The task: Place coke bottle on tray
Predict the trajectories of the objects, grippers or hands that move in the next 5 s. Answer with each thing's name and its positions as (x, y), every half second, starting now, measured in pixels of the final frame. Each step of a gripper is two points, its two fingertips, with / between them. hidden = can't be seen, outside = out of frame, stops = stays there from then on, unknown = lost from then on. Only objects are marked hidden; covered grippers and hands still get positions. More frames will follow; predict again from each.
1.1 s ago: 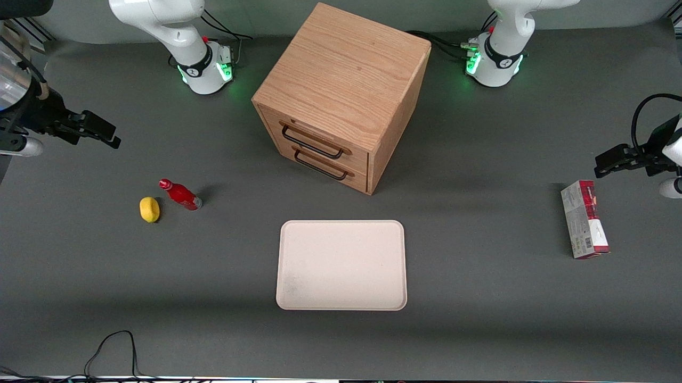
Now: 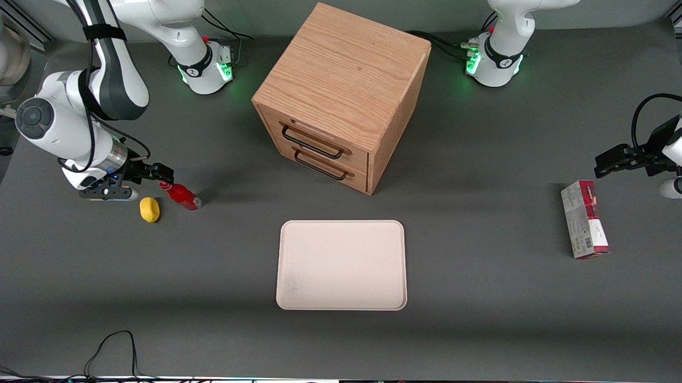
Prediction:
red coke bottle: (181, 195) (181, 195) (181, 195) (181, 196) (151, 200) (154, 202) (236, 242) (280, 262) (291, 272) stops
gripper: (141, 182)/(171, 182) (147, 186)/(175, 185) (156, 189)/(182, 187) (167, 190)/(177, 189) (128, 190)/(140, 190) (127, 190)/(140, 191) (220, 233)/(233, 237) (267, 251)/(279, 254) (279, 265)/(290, 266) (274, 268)/(291, 269) (240, 256)/(275, 259)

